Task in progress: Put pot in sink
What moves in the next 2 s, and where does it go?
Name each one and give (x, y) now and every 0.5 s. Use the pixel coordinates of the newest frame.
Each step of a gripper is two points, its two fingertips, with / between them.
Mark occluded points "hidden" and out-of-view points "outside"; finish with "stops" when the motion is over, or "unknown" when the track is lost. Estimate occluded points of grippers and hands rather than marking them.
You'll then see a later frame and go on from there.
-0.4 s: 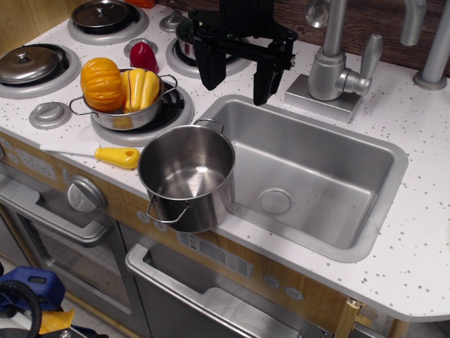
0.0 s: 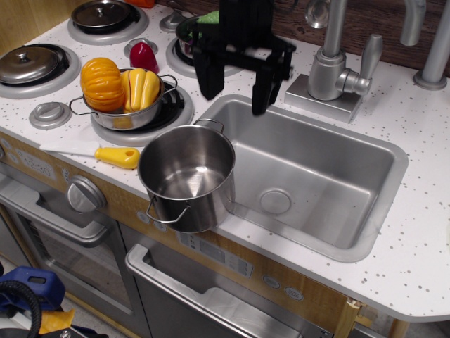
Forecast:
tall steel pot: (188, 177) (188, 177) (188, 177) (188, 177) (193, 169)
black robot gripper: (210, 99)/(258, 114) (190, 131)/(243, 142) (186, 172)/(240, 177) (205, 190)/(245, 196) (226, 180)/(243, 188)

